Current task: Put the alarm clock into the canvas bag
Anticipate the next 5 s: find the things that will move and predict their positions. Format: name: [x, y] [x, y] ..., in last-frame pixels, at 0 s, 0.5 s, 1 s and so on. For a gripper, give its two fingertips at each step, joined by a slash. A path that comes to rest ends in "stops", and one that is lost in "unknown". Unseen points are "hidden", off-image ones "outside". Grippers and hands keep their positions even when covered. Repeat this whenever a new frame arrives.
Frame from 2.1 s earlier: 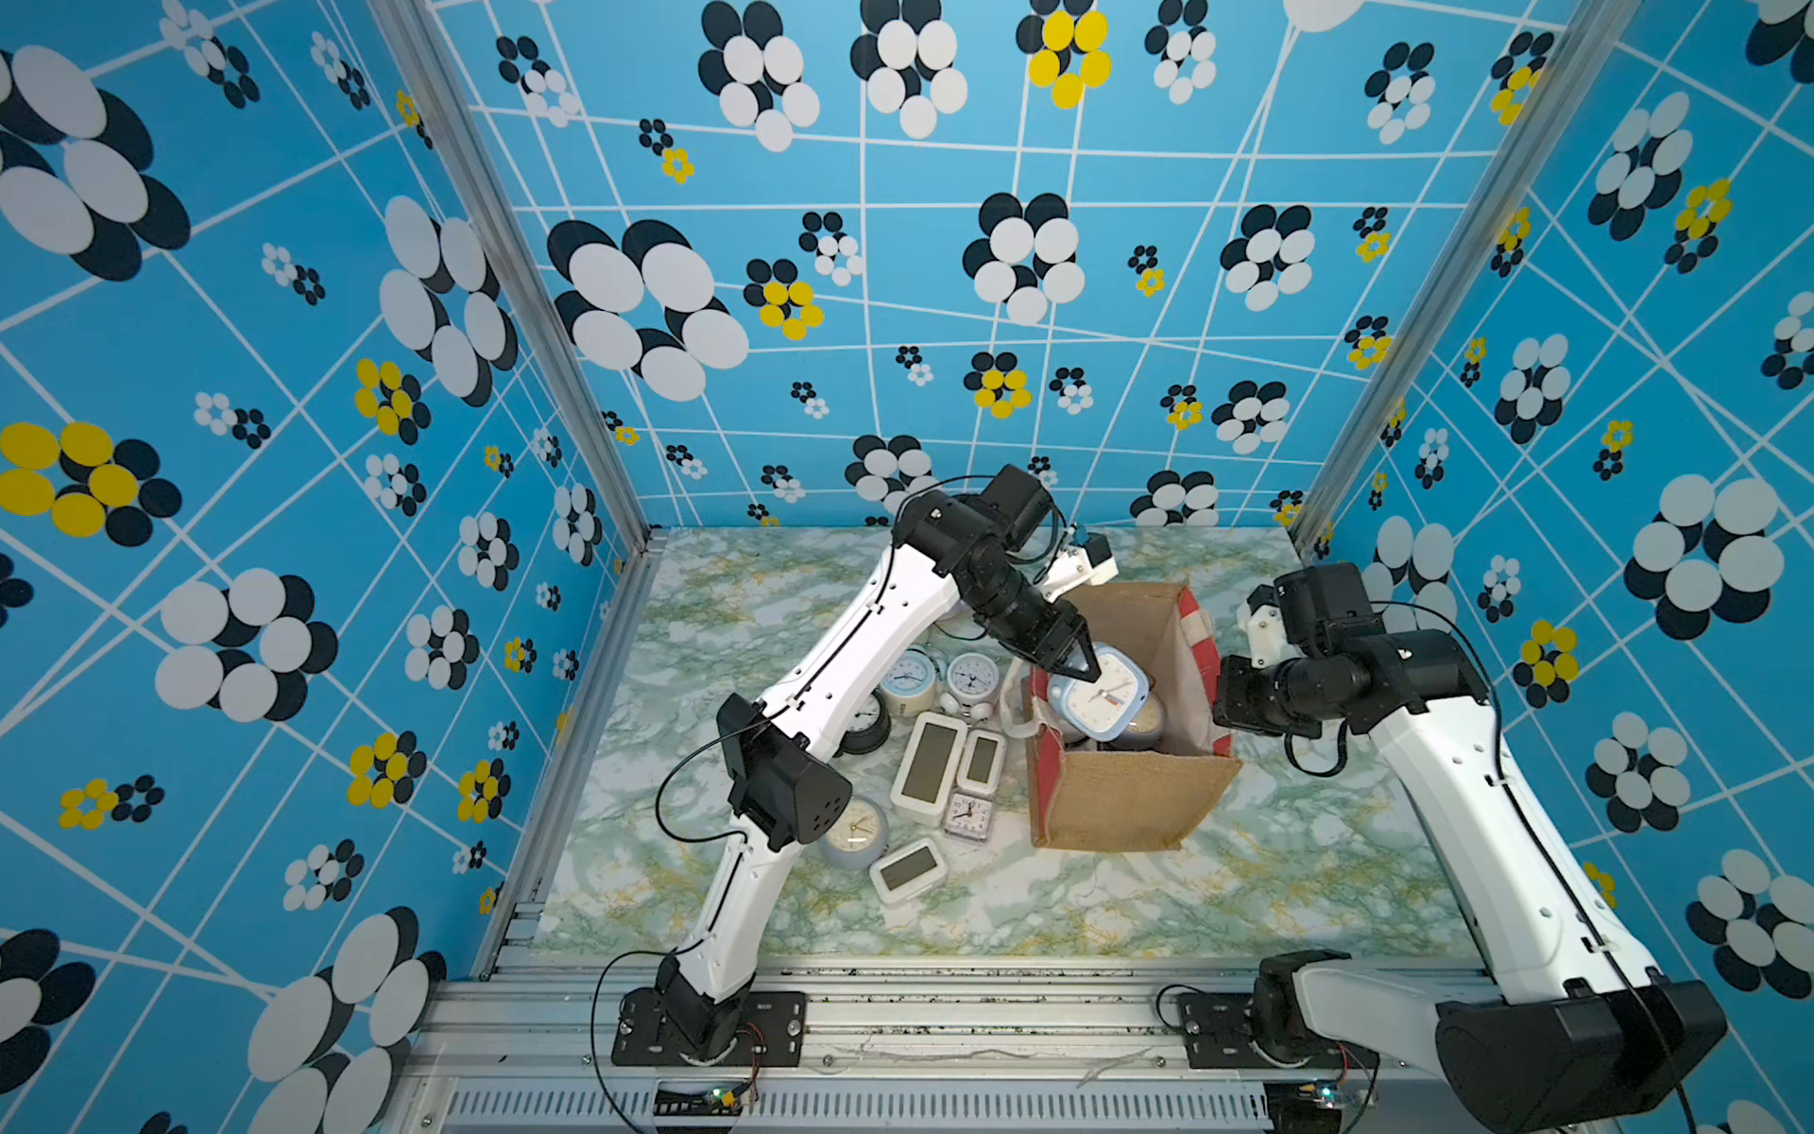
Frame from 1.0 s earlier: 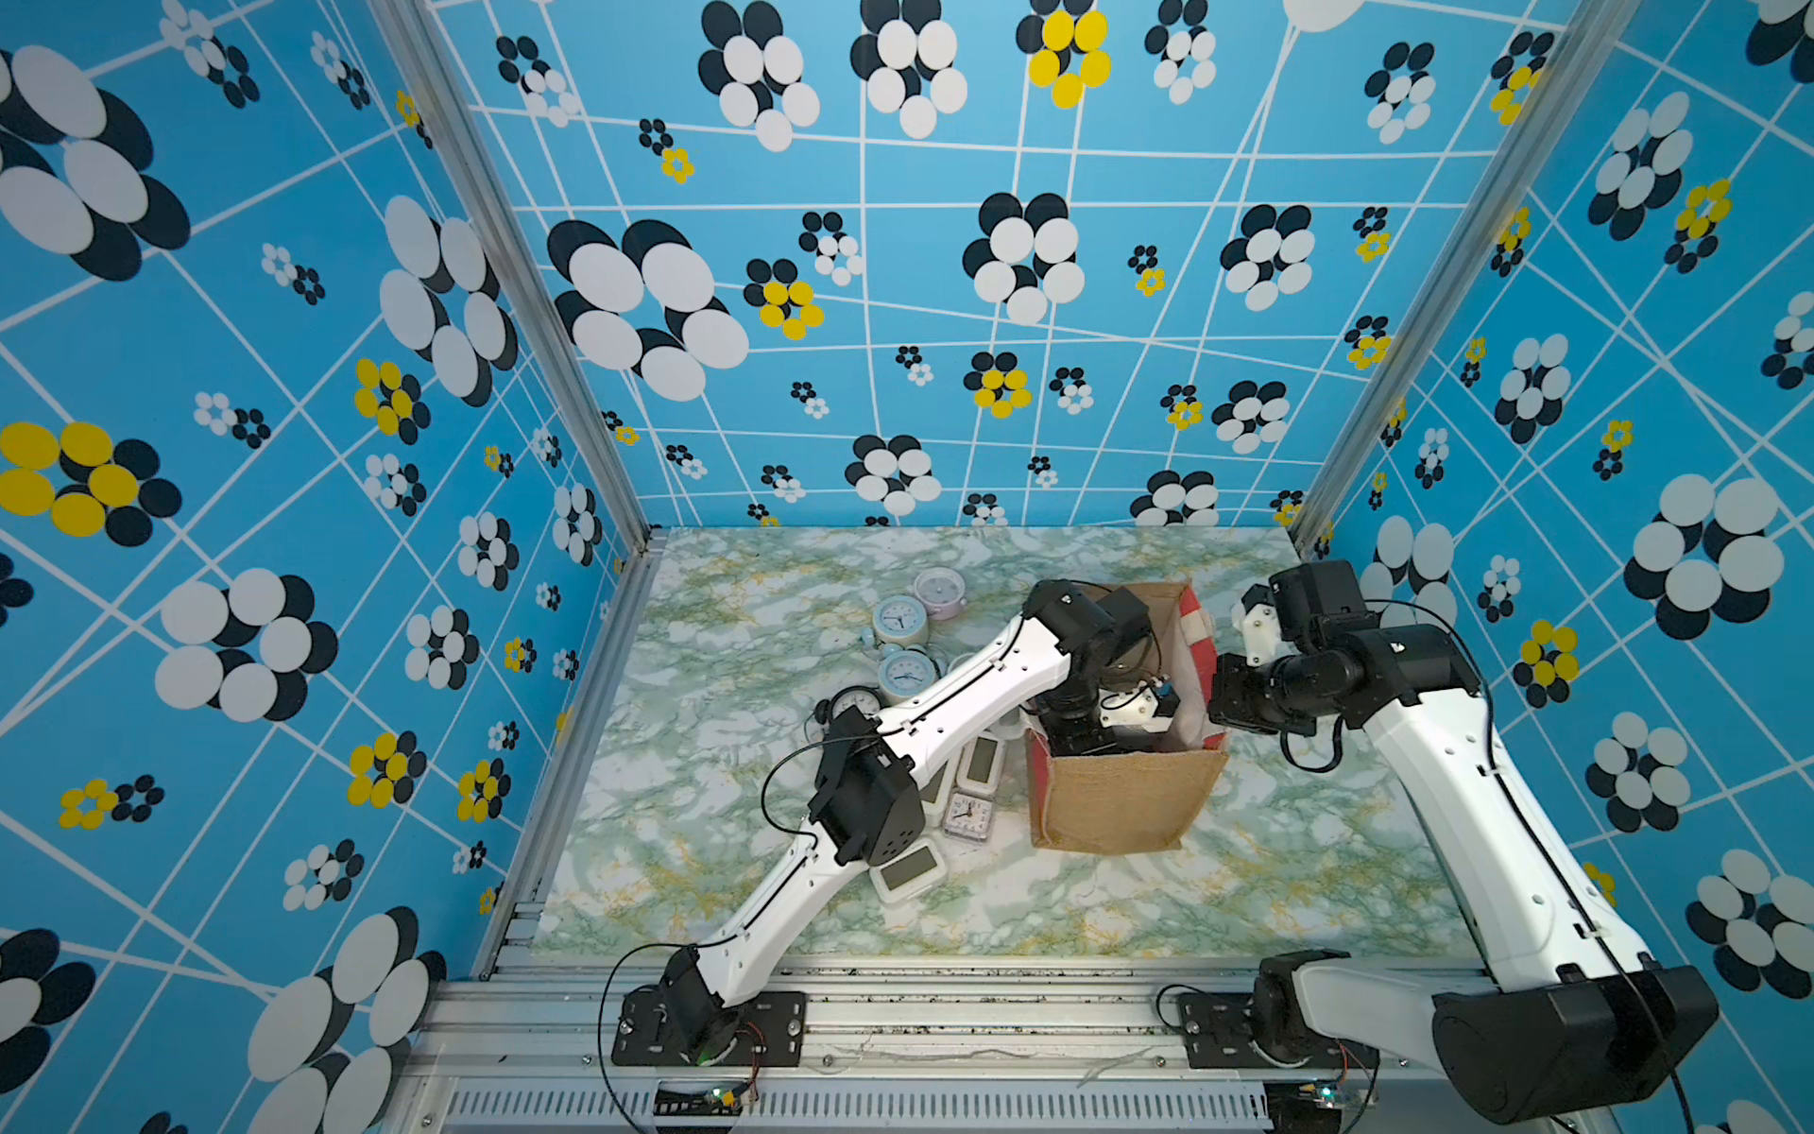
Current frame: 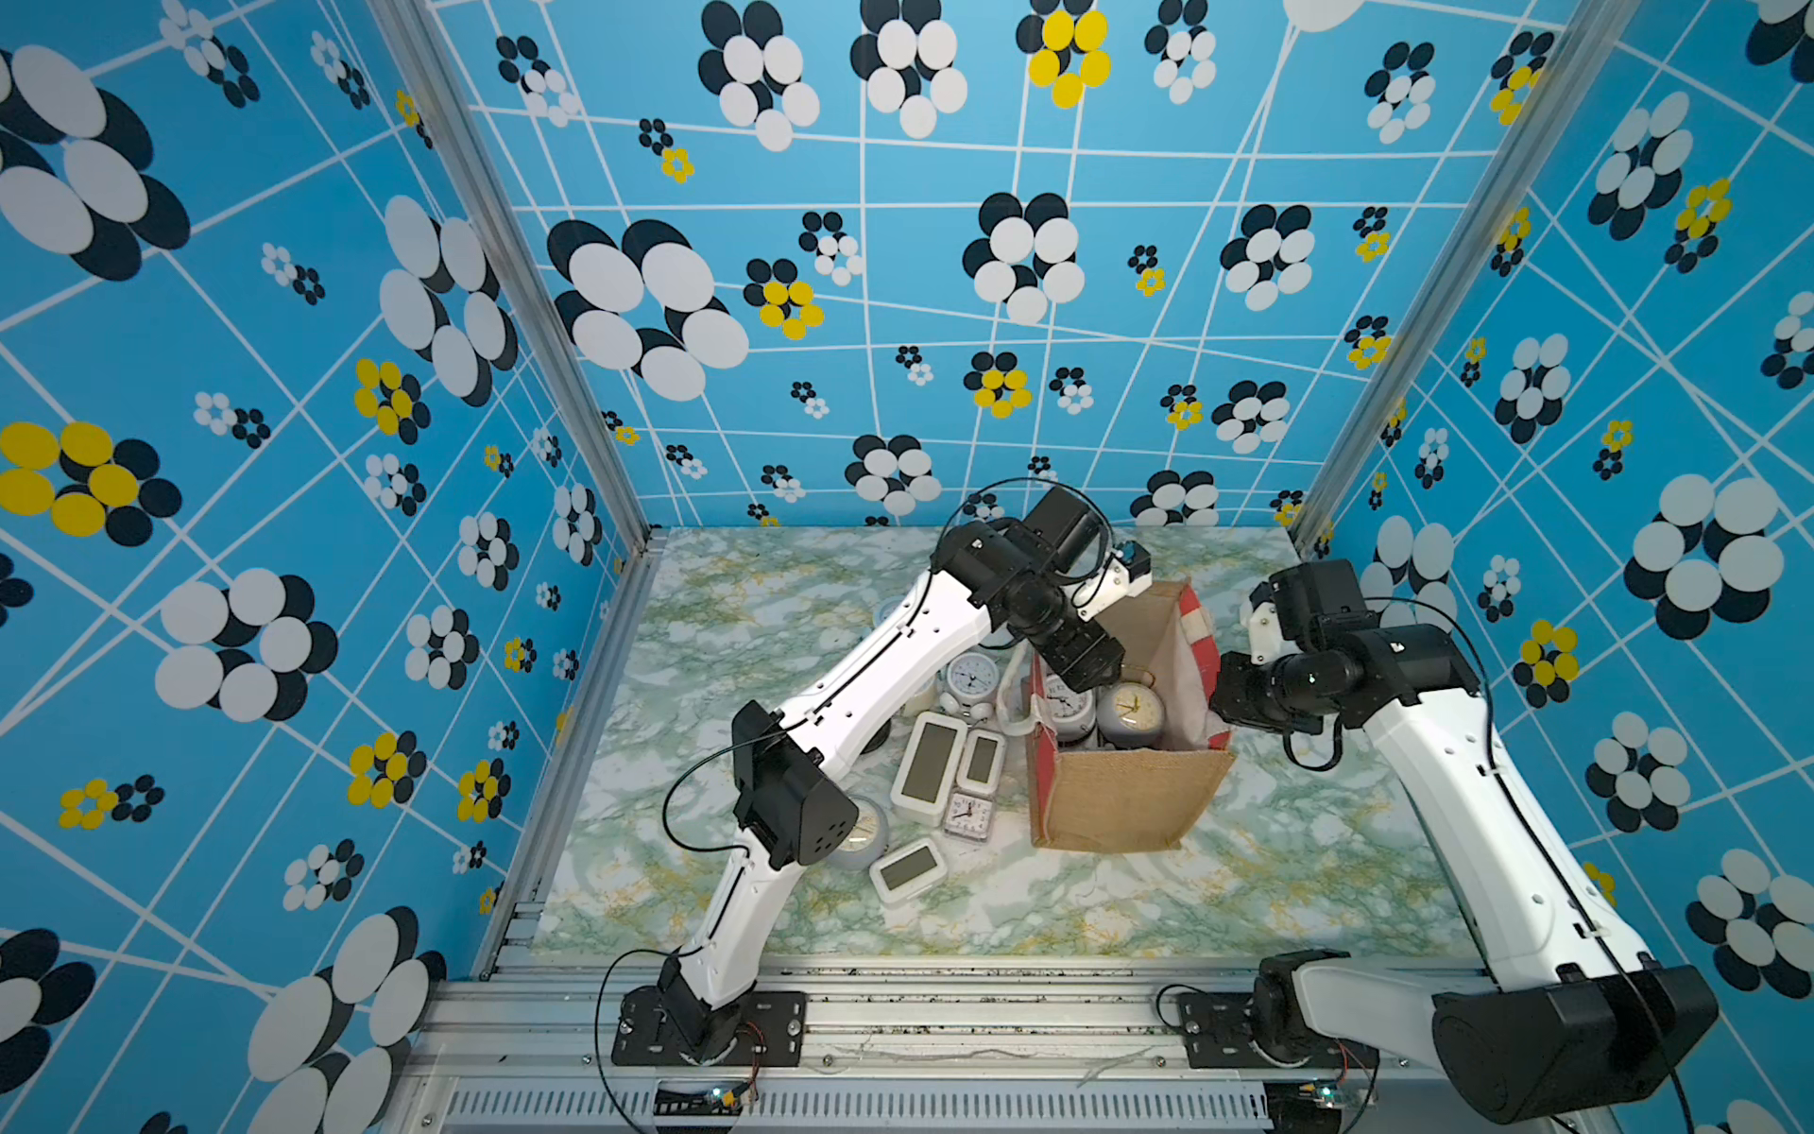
pale blue round alarm clock: hidden hidden [898, 621] [898, 621] [898, 621] [898, 621] [898, 621] [900, 612] [913, 599] [975, 590] [1069, 609]
robot's left gripper: [1078, 636]/[1116, 679] [1015, 610]/[1063, 626] [917, 602]/[962, 603] [880, 618]/[939, 622] [875, 608]/[932, 622] [876, 610]/[931, 624] [879, 612]/[929, 626] [879, 608]/[927, 622] [892, 569]/[944, 585] [972, 549]/[1026, 574] [1052, 581]/[1107, 619]
robot's right gripper: [1212, 703]/[1231, 707] [1205, 669]/[1231, 675] [1200, 670]/[1225, 675] [1200, 669]/[1224, 674] [1197, 664]/[1223, 670] [1194, 663]/[1220, 670] [1194, 663]/[1220, 670] [1193, 658]/[1219, 664] [1195, 657]/[1217, 663] [1201, 665]/[1215, 668] [1213, 676]/[1214, 676]

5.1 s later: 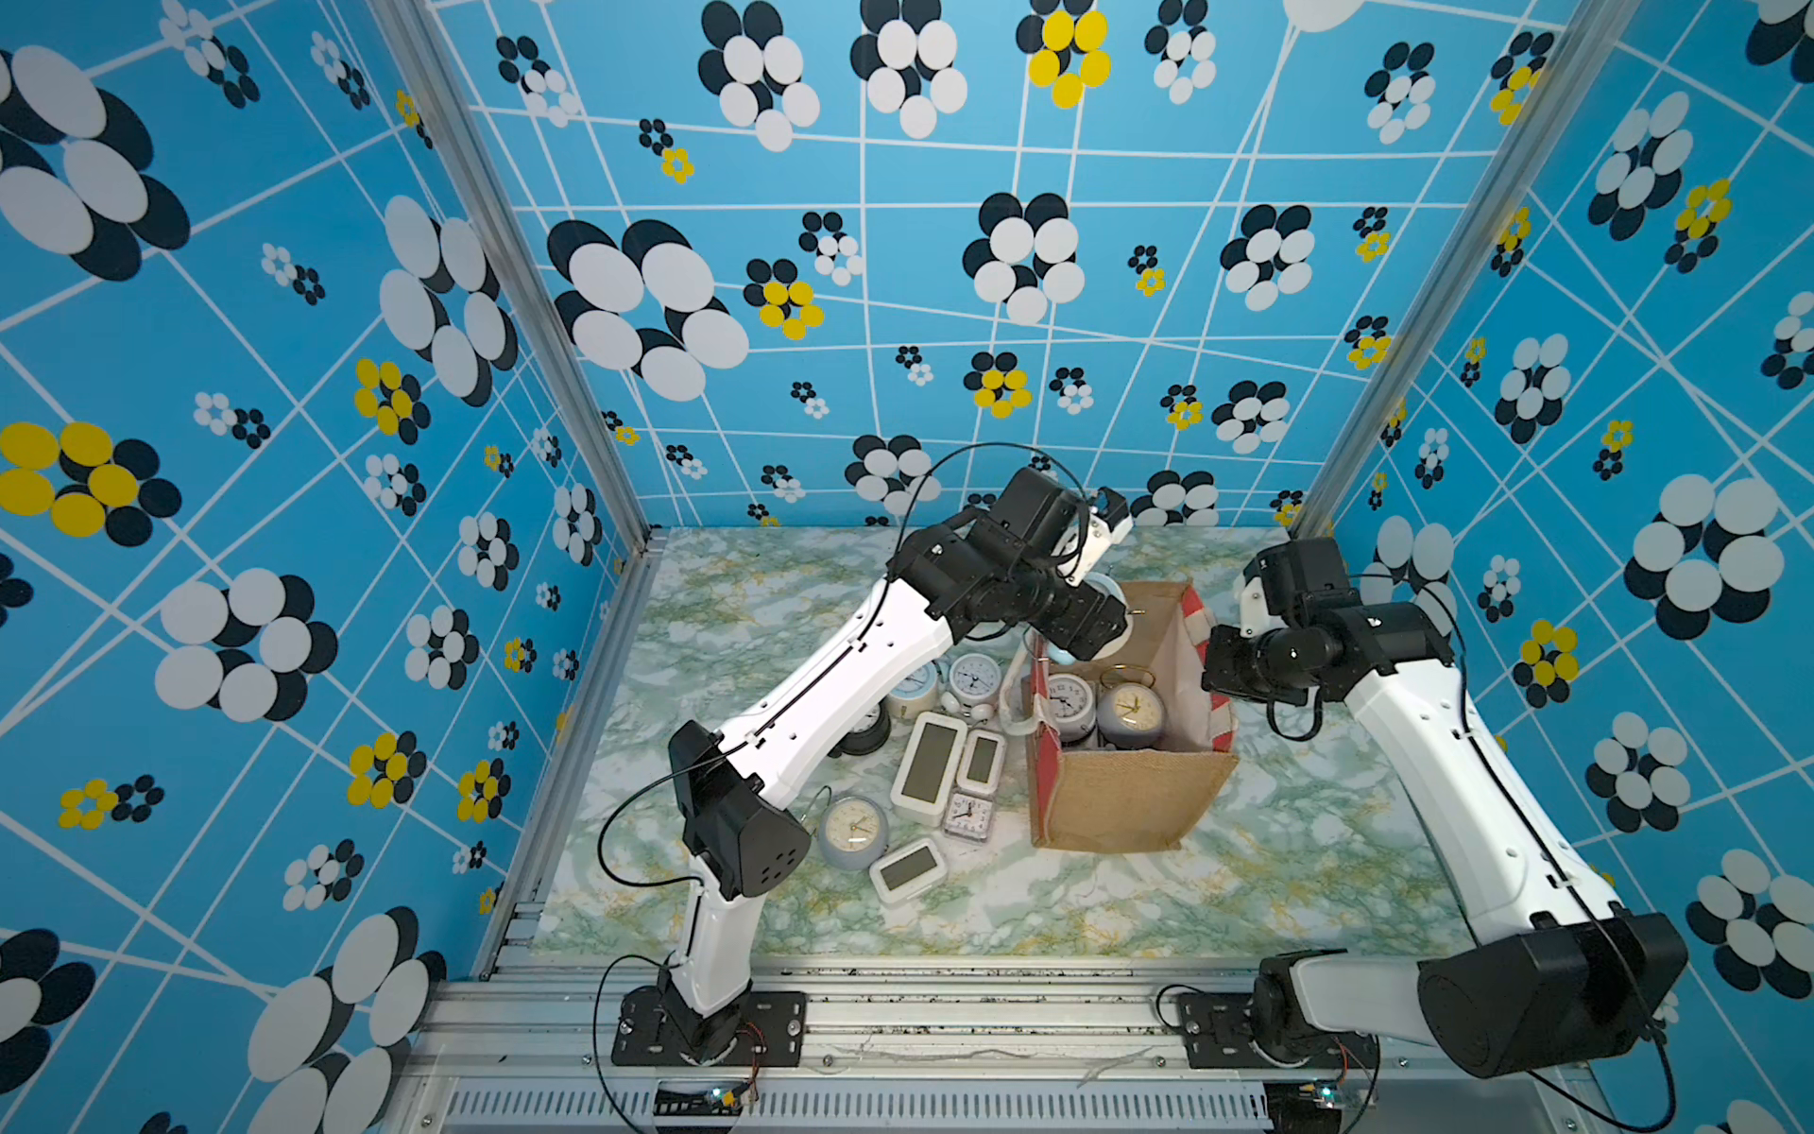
pale blue round alarm clock: [1088, 612] hidden hidden hidden [1091, 683] stops
robot's left gripper: [1068, 588]/[1121, 628] [1118, 662]/[1167, 702] [1105, 675]/[1154, 710] [1109, 651]/[1158, 684] [1096, 653]/[1154, 692] [1105, 612]/[1166, 648] [1004, 590]/[1062, 613] [854, 660]/[916, 658] [814, 705]/[878, 687] [824, 725]/[885, 705] [831, 724]/[889, 706]

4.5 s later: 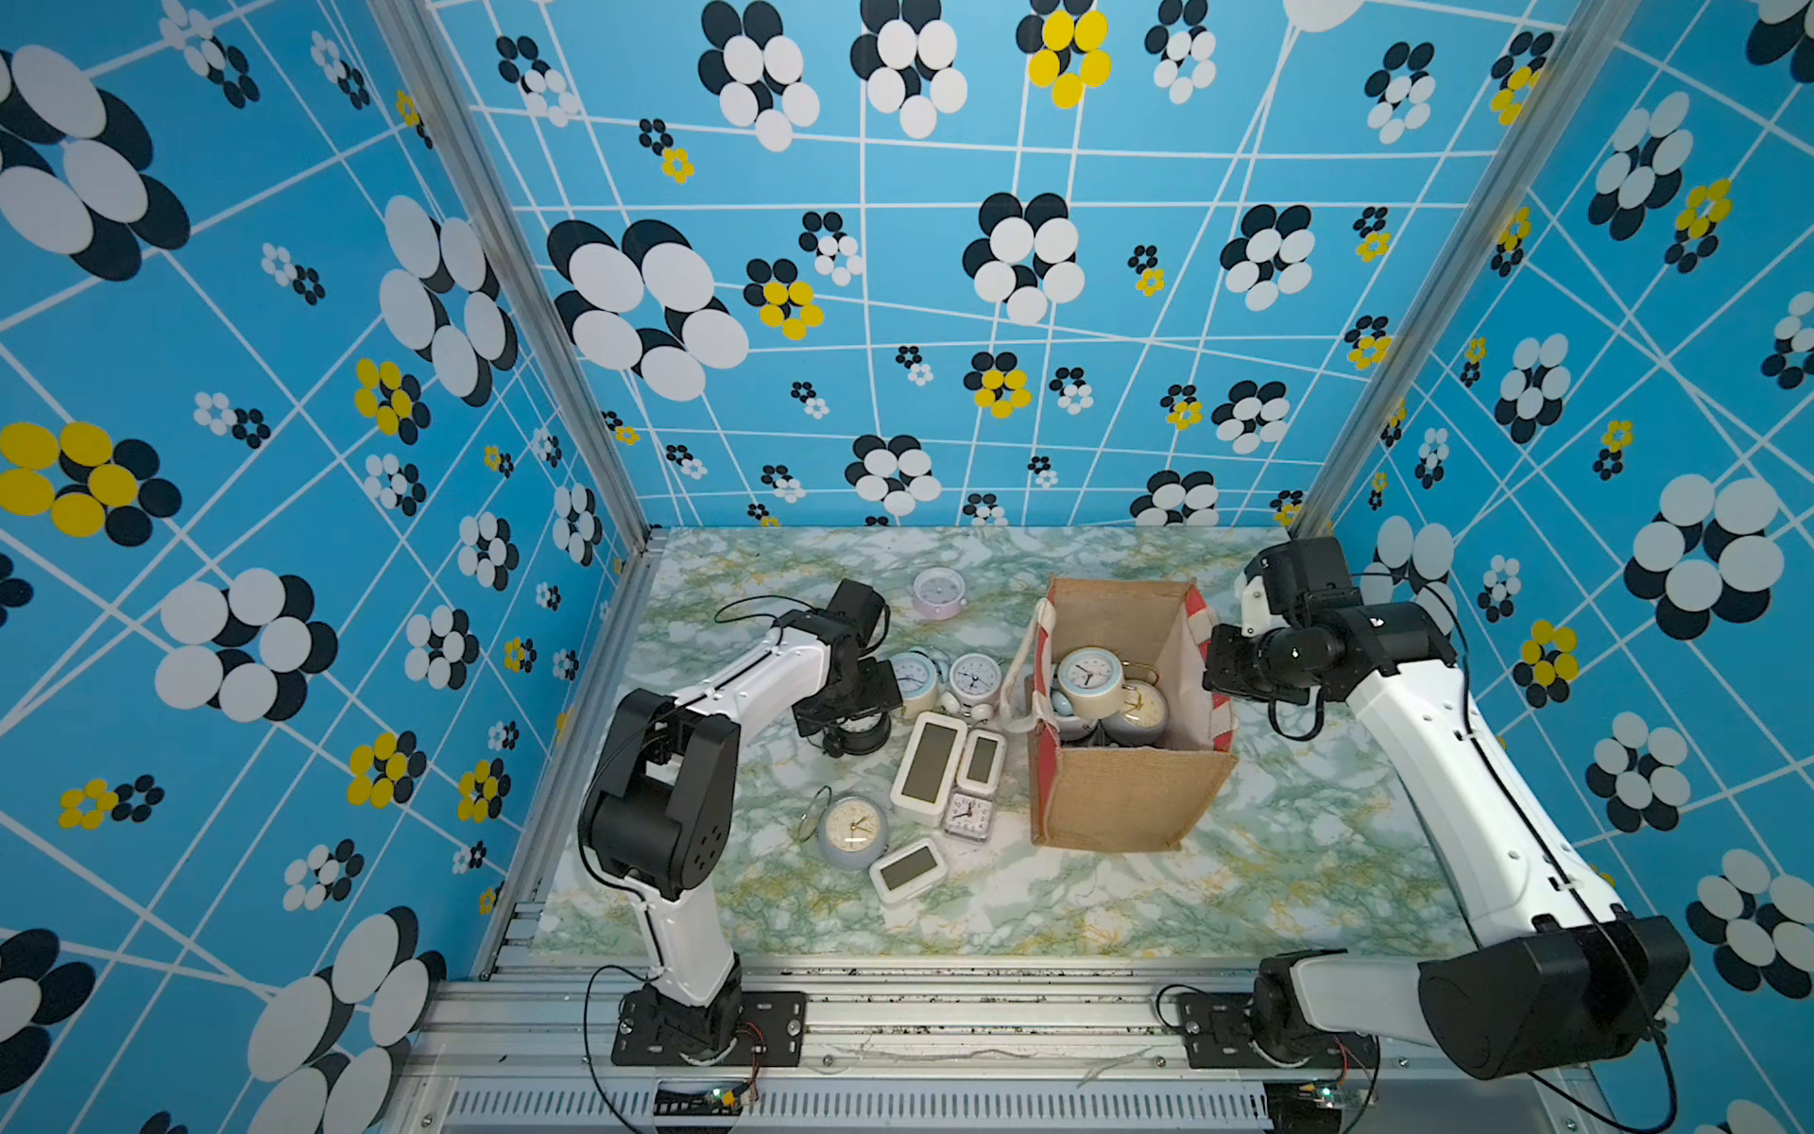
black twin-bell alarm clock: [853, 720] [853, 723] [853, 725] [854, 717] [855, 696] [889, 656] [1001, 618] [1076, 686] [1151, 754] [1138, 751] [1109, 734]
robot's left gripper: [824, 725]/[885, 705] [831, 724]/[889, 706] [825, 729]/[882, 714] [826, 738]/[883, 724] [826, 724]/[883, 714] [853, 657]/[912, 656] [987, 595]/[1044, 622] [1094, 654]/[1139, 697] [1136, 750]/[1171, 793] [1133, 749]/[1167, 799] [1079, 715]/[1113, 766]

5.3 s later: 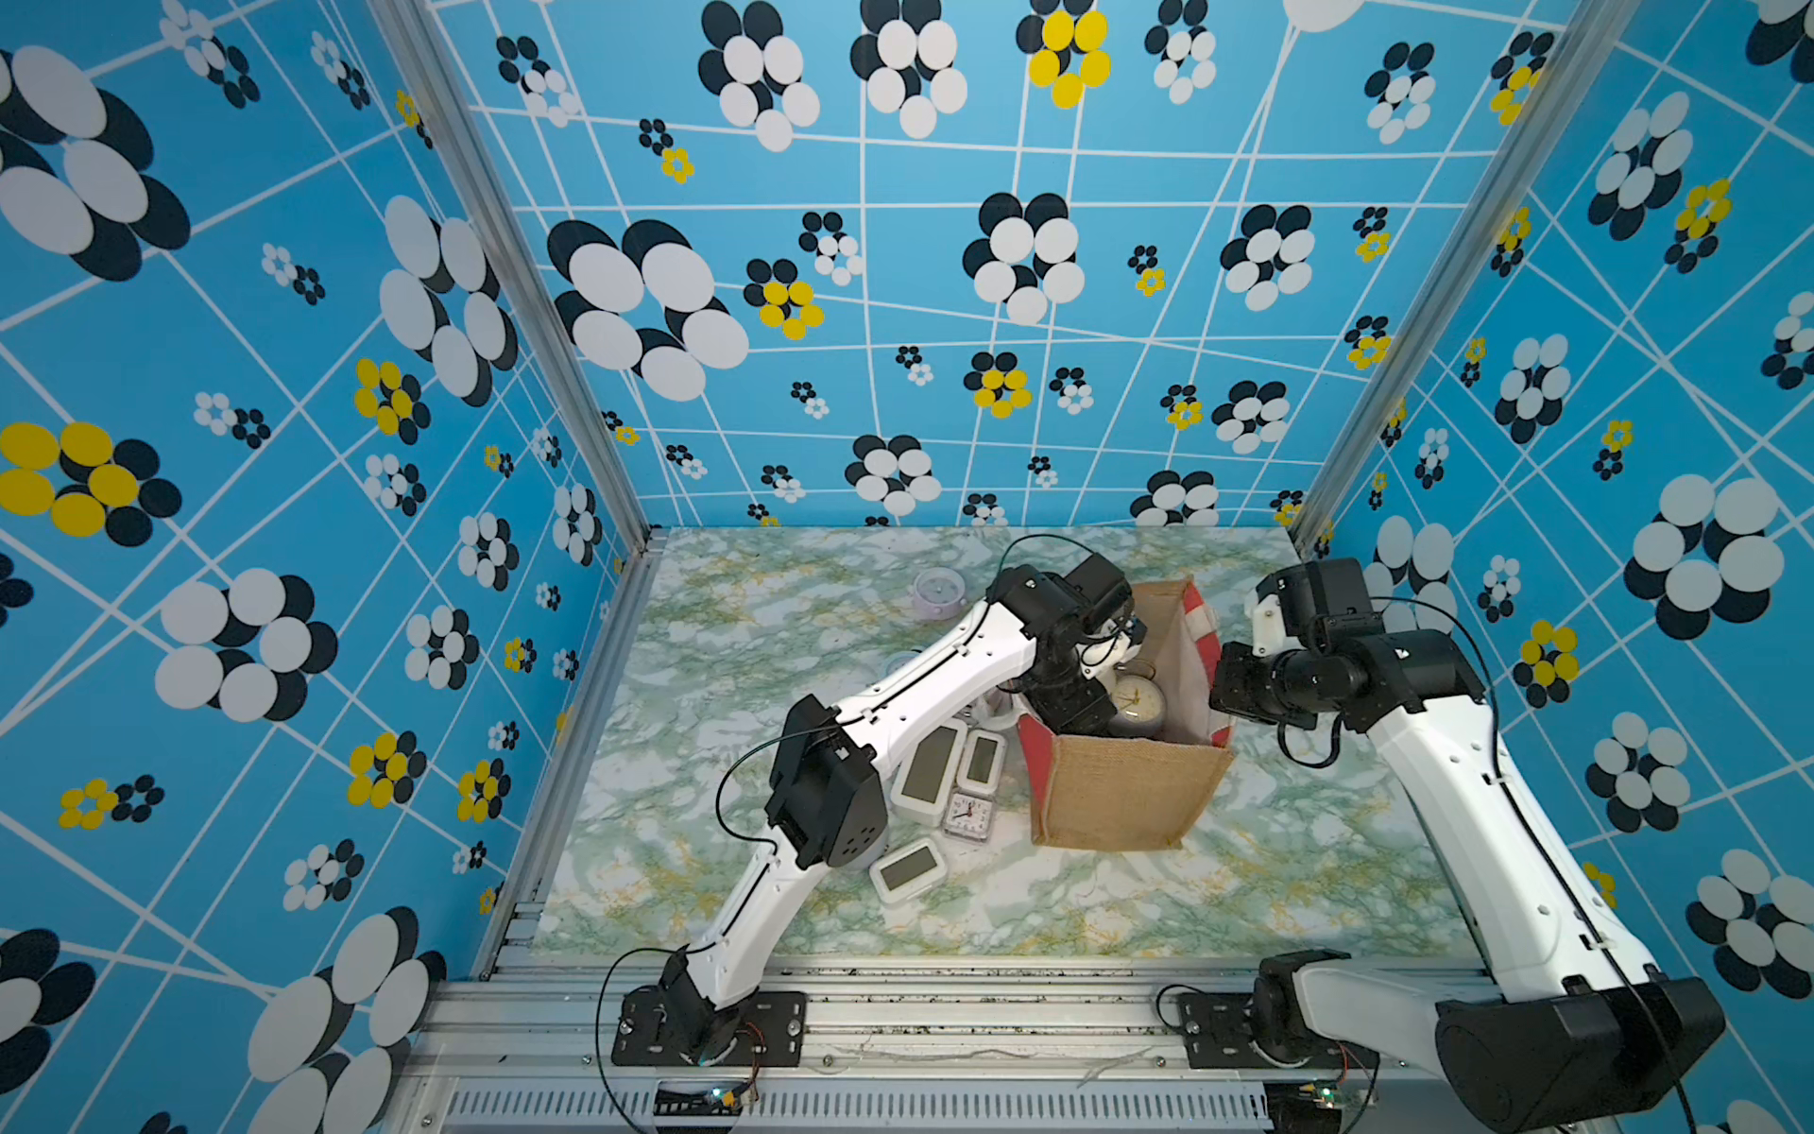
robot's left gripper: [1051, 690]/[1090, 736] [1085, 701]/[1129, 738] [1088, 698]/[1140, 740] [1084, 624]/[1144, 660] [1031, 666]/[1057, 672] [1062, 672]/[1064, 672] [1048, 667]/[1072, 667] [994, 599]/[1036, 598] [923, 573]/[986, 570] [915, 587]/[974, 582] [908, 596]/[964, 587]
robot's right gripper: [1216, 692]/[1217, 692] [1215, 692]/[1215, 692] [1214, 692]/[1214, 692] [1207, 689]/[1224, 693] [1206, 674]/[1216, 676] [1172, 666]/[1173, 667] [1184, 674]/[1185, 674] stops

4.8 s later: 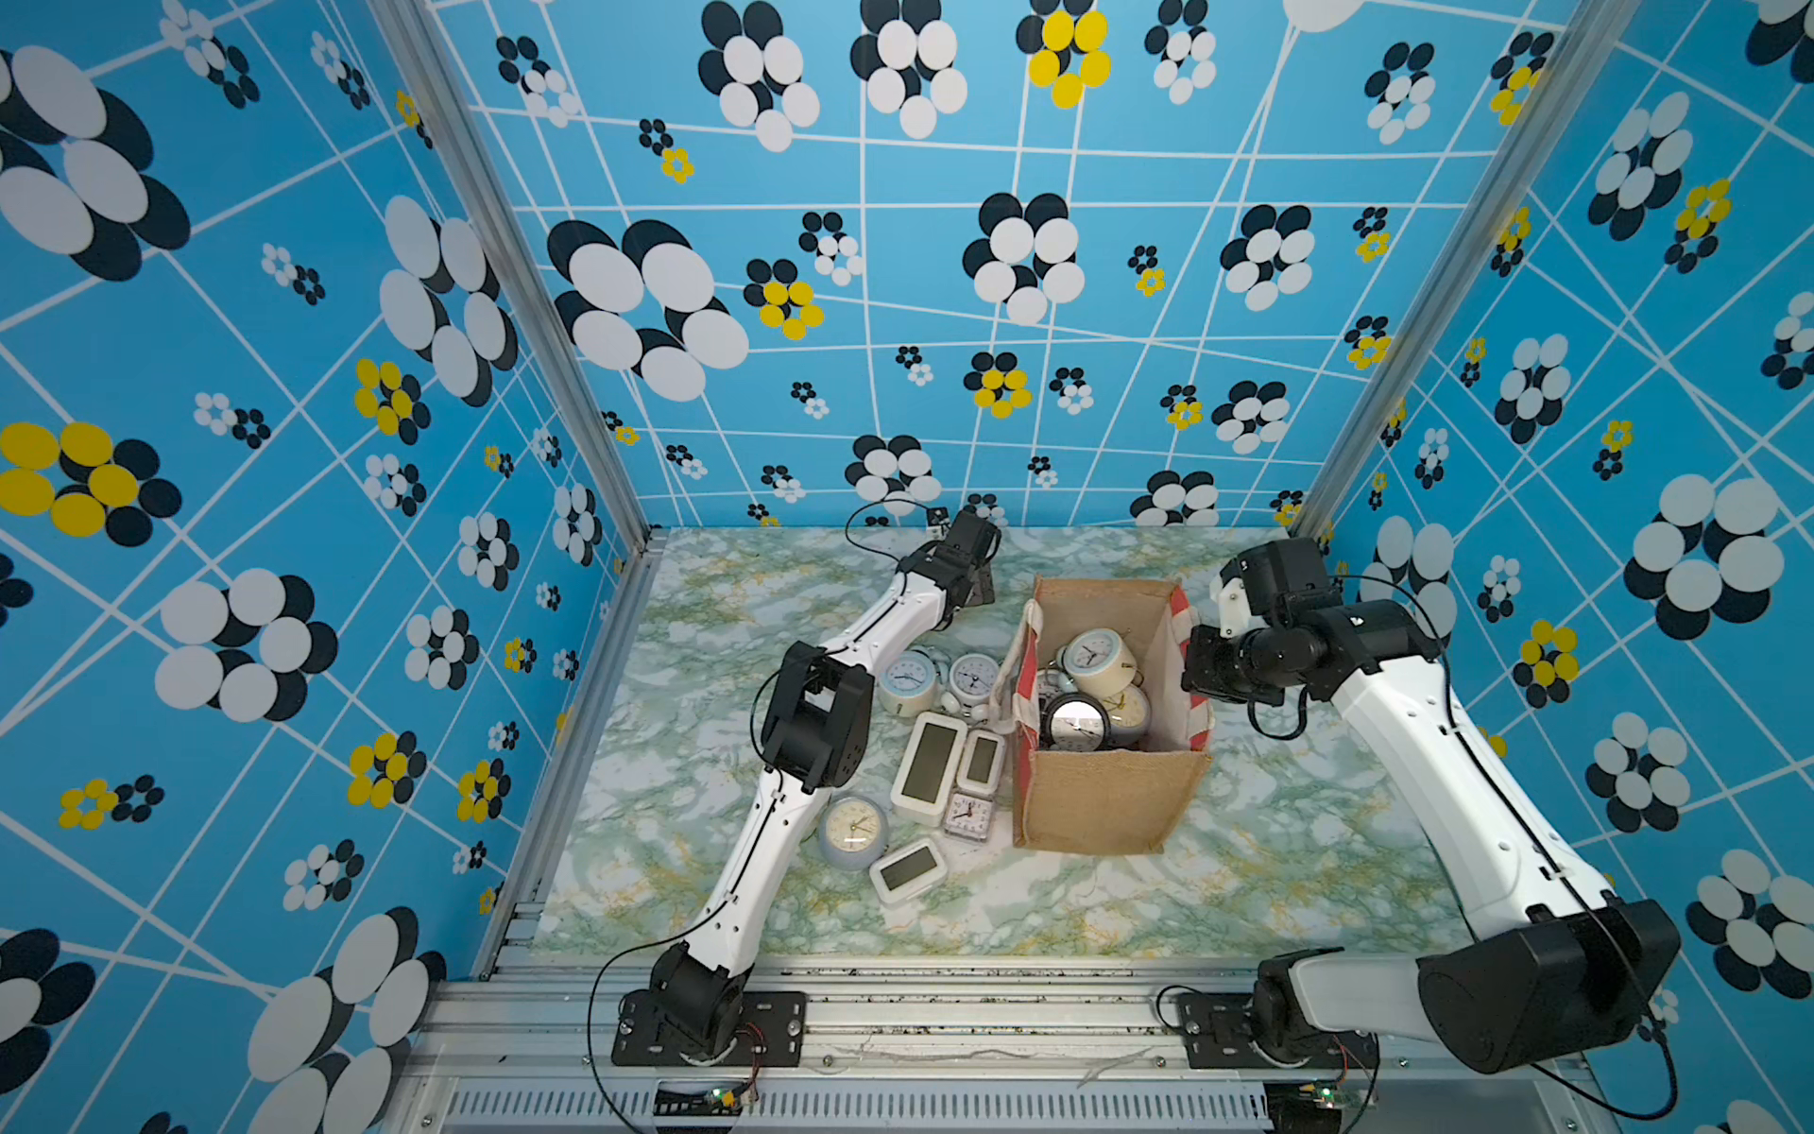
pink round alarm clock: hidden hidden hidden hidden [966, 547] [1066, 581] [1087, 655] [1074, 665] [1062, 666] [1050, 669] [1037, 672]
robot's left gripper: [915, 589]/[972, 581] [911, 594]/[960, 585] [912, 594]/[961, 586] [920, 594]/[973, 591] [930, 548]/[988, 551] [1035, 570]/[1098, 592] [1073, 638]/[1135, 654] [1048, 641]/[1111, 649] [1043, 615]/[1117, 624] [1012, 589]/[1073, 597] [1020, 649]/[1027, 649]

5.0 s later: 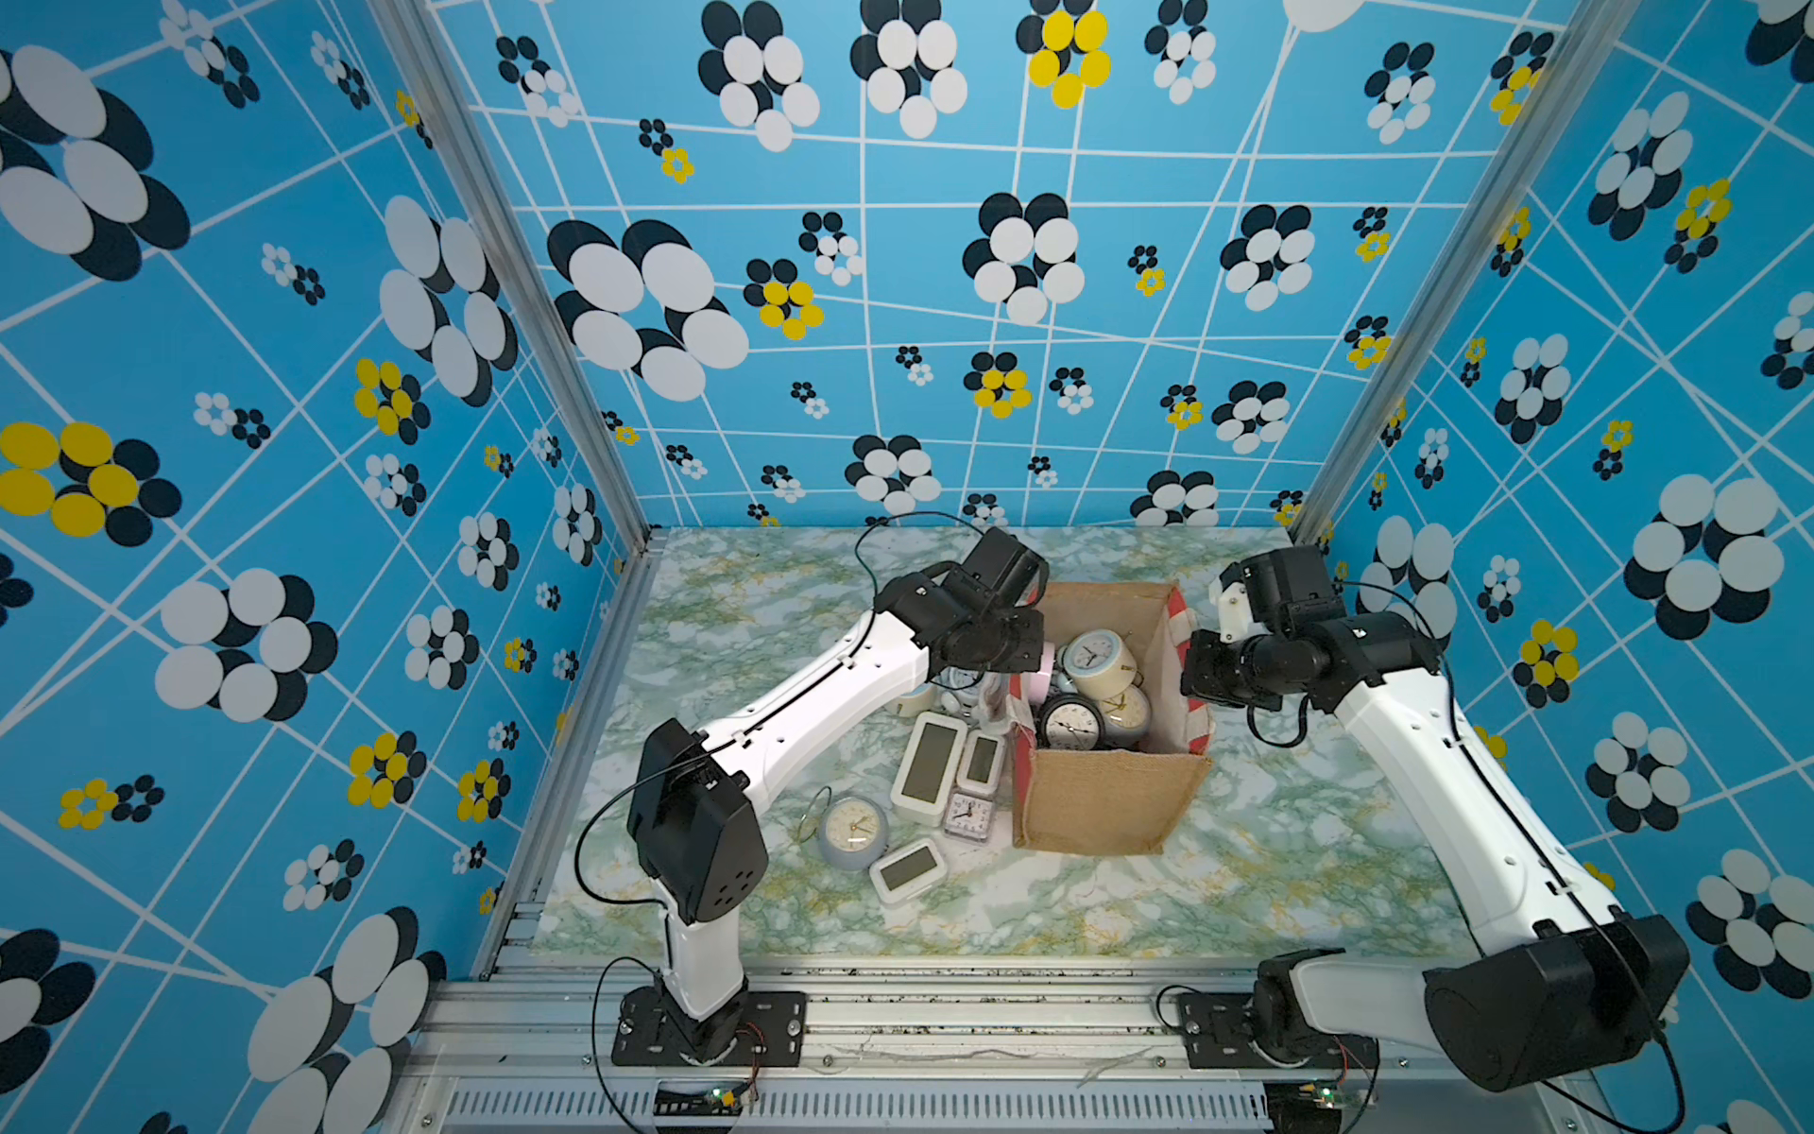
cream and blue twin-bell alarm clock: [907, 680] [907, 680] [907, 680] [907, 680] [907, 680] [907, 680] [912, 668] [919, 647] [927, 626] [976, 605] [1023, 593]
robot's left gripper: [1020, 649]/[1027, 649] [1039, 646]/[1041, 646] [1005, 607]/[1025, 606] [913, 605]/[951, 604] [883, 646]/[938, 669] [885, 665]/[932, 695] [884, 670]/[927, 699] [885, 666]/[925, 693] [892, 623]/[937, 650] [921, 585]/[967, 614] [1047, 583]/[1088, 628]

